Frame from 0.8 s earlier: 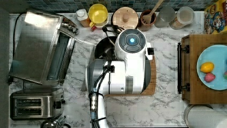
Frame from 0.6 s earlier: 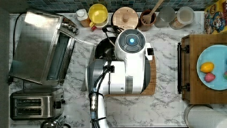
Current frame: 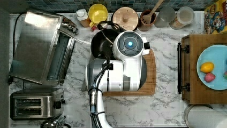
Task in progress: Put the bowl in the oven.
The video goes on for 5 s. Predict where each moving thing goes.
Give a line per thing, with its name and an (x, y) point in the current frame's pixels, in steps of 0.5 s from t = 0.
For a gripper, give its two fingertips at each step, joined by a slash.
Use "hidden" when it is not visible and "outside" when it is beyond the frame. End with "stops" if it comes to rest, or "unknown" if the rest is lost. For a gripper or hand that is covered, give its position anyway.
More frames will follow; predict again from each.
black bowl: (107, 45) (96, 50) (86, 56) (76, 59) (68, 59) (64, 59) (62, 59) hidden hidden hidden hidden
gripper: (122, 55)/(120, 54) (112, 59)/(109, 57) (101, 64)/(98, 63) (93, 66)/(90, 65) (88, 65)/(85, 64) (80, 62)/(77, 61) (76, 56)/(73, 55) (69, 59)/(66, 58) (65, 60)/(62, 59) (66, 56)/(63, 55) (67, 58)/(63, 56)

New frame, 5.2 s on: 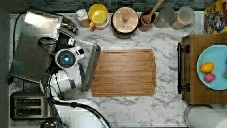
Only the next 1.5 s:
gripper: (68, 58)/(62, 56) (69, 61)/(61, 57) (68, 59)/(60, 54) (76, 55)/(67, 50)

